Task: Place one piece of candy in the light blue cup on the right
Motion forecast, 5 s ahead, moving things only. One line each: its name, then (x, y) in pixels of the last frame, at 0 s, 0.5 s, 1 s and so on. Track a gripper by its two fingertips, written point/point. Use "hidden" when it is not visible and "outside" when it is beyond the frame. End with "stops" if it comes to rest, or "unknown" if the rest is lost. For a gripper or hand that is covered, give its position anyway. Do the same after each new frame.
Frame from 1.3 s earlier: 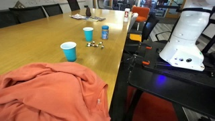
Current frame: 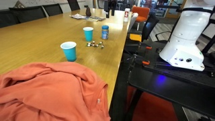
small wrapped candy: (102, 47) (102, 47) (102, 47) (102, 47) (102, 47) (101, 44) (98, 39) (96, 34) (93, 20) (92, 22) (90, 26)
gripper: (112, 16)/(108, 18) (113, 29)/(109, 32) (112, 29)/(108, 33) (109, 35)/(105, 39) (106, 41)/(102, 45) (103, 45)/(101, 48) (101, 47)/(101, 47) (94, 38)/(93, 38) (90, 17)/(90, 18) (89, 19)/(89, 19) (88, 22)/(87, 23)

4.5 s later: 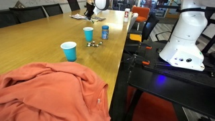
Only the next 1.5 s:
gripper: (89, 19)/(89, 19) (88, 22)/(88, 22) (88, 21)/(84, 24) (94, 19)/(87, 23)

